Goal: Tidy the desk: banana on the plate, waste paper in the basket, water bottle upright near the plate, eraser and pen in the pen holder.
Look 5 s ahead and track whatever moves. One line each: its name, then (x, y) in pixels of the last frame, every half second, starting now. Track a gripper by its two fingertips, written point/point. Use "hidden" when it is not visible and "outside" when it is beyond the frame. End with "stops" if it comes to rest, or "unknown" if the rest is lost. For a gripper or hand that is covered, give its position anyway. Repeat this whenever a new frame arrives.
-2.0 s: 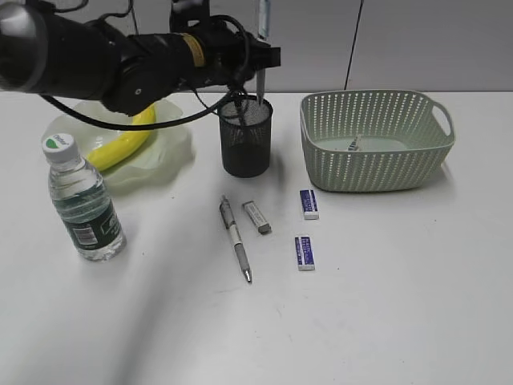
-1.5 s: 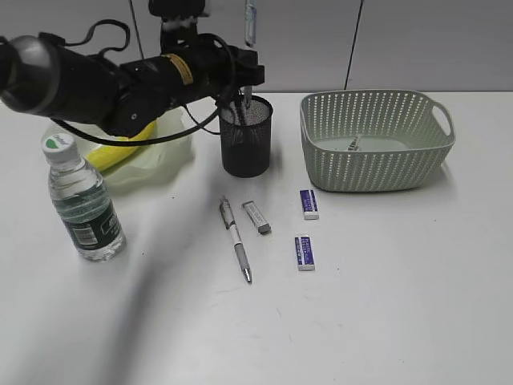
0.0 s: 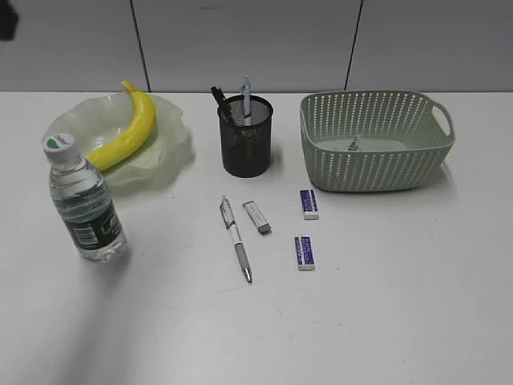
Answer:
white pen with grey grip: (236, 239) (236, 239) (236, 239) (236, 239) (236, 239) (236, 239) (236, 243) (222, 159) (219, 65) (228, 79) (239, 115)
robot's left gripper: outside/(6, 26) outside stops
robot's right gripper: outside outside outside (268, 182)/(293, 162) (206, 214)/(234, 201) (218, 244)/(242, 231) (228, 247)/(236, 242) (217, 174)/(224, 171) (214, 52)/(222, 50) (233, 57)/(240, 56) (233, 97)/(243, 94)

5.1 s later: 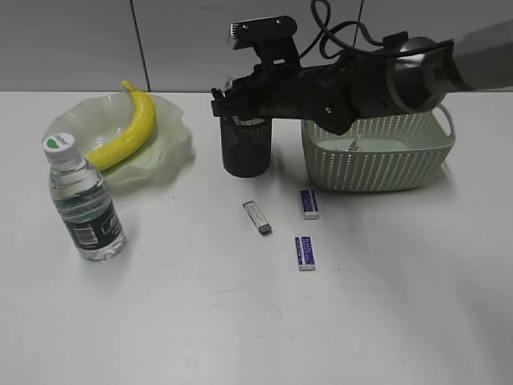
grey and white eraser: (256, 217) (256, 217) (256, 217) (256, 217) (256, 217) (256, 217) (256, 217) (256, 217) (257, 217) (256, 216) (254, 157)
robot's left gripper: outside outside outside outside outside (189, 170)/(210, 169) (243, 196)/(265, 191) (248, 212)/(276, 206) (252, 210)/(263, 208) (246, 218)/(261, 215) (256, 169)/(267, 166)
robot's right gripper: (232, 98)/(245, 94) (257, 79)/(280, 74) (407, 102)/(428, 92) outside/(483, 167) outside stops

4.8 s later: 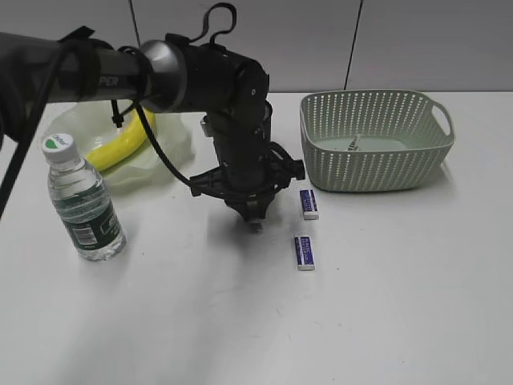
grey and white eraser: (254, 215) (253, 99) hidden hidden hidden hidden hidden hidden hidden hidden hidden
robot's left gripper: (250, 213)/(259, 212) (251, 93)/(261, 91) (234, 85)/(243, 84) (229, 85)/(251, 81) outside outside stops
robot's right gripper: outside outside outside outside outside outside outside (412, 143)/(438, 132) (289, 190)/(323, 186) (293, 190)/(325, 188) (290, 211)/(321, 209)

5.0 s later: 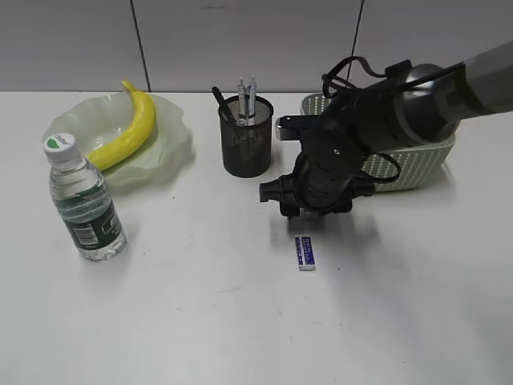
blue and white eraser: (309, 204) hidden (315, 192) (288, 100) (239, 72) (236, 94) hidden hidden hidden hidden hidden
robot's left gripper: outside outside outside outside outside outside outside outside outside outside (184, 198)/(206, 207)
robot's right gripper: (291, 212)/(321, 210) (296, 208)/(309, 207) (310, 192)/(324, 190) (292, 90)/(307, 88) (240, 92)/(252, 88) (235, 101)/(248, 96) (243, 103)/(262, 95) (329, 54)/(354, 45) outside outside outside

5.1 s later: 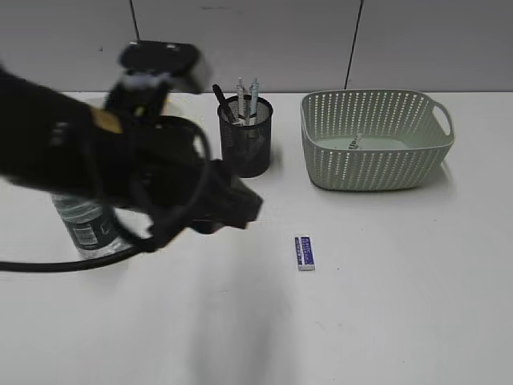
blue and white eraser: (305, 253) (305, 253) (305, 253) (302, 245) (273, 156) (246, 105) hidden hidden hidden hidden hidden
robot's left gripper: (235, 200)/(257, 210) (295, 238)/(320, 242) (287, 246)/(324, 253) (293, 257)/(307, 259) (284, 134)/(299, 137) (232, 92)/(245, 91) (234, 105)/(256, 103) (189, 50)/(220, 52) outside outside outside

